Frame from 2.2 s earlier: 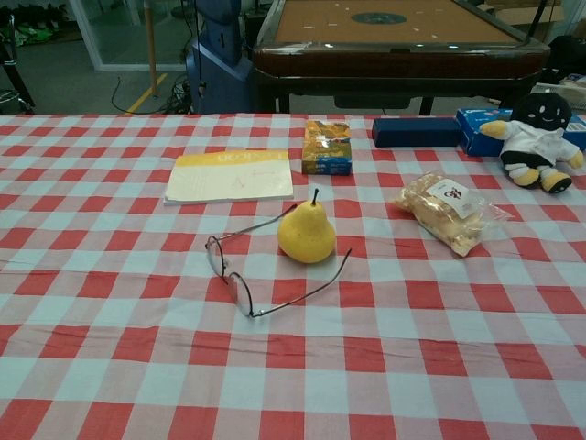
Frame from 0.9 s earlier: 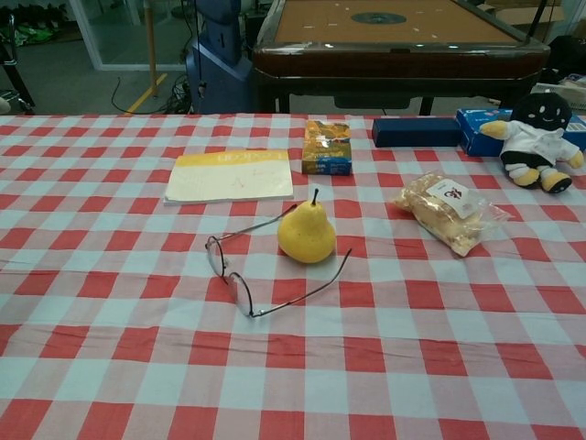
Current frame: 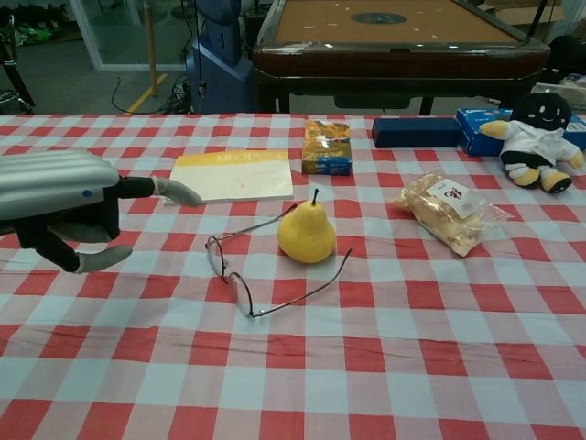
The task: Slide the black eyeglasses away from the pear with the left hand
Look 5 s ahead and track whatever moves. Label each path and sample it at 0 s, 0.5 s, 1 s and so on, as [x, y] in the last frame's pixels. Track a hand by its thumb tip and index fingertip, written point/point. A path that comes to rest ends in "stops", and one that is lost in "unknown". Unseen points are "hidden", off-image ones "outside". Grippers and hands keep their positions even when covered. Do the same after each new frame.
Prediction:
black eyeglasses: [264, 266] [264, 266] [264, 266] [255, 263] [220, 256] [200, 261] [189, 266] stops
silver robot hand: [132, 249]/[201, 203] [156, 268]/[218, 228] [180, 275]/[241, 237] [168, 286]/[226, 248] [127, 292]/[189, 253] [104, 278]/[169, 234] [84, 257]/[157, 199] [44, 246]/[132, 168] [69, 304]/[175, 223] [122, 342]/[224, 276] [154, 346]/[247, 285]

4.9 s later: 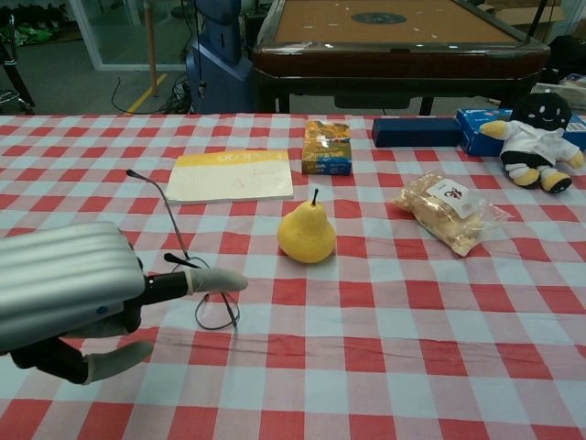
silver robot hand: [153, 346]/[247, 284] [158, 347]/[246, 290] [157, 344]/[243, 282] [160, 337]/[238, 278] [158, 331]/[231, 276] [148, 323]/[222, 268] [142, 327]/[214, 274] [141, 331]/[212, 277] [133, 316]/[199, 263] [120, 280]/[176, 227] [127, 261]/[177, 210]

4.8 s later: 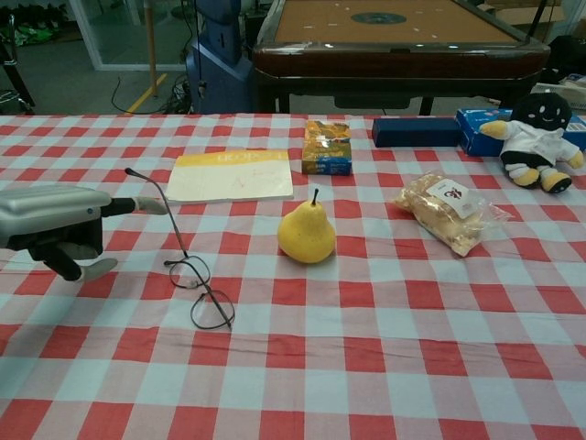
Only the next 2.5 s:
black eyeglasses: [189, 266] [194, 269] [198, 294] [190, 303] stops
silver robot hand: [117, 262]/[168, 211] [141, 259]/[190, 208] [136, 315]/[200, 260] [133, 339]/[201, 280] [122, 303]/[186, 246] [47, 231]/[84, 168]

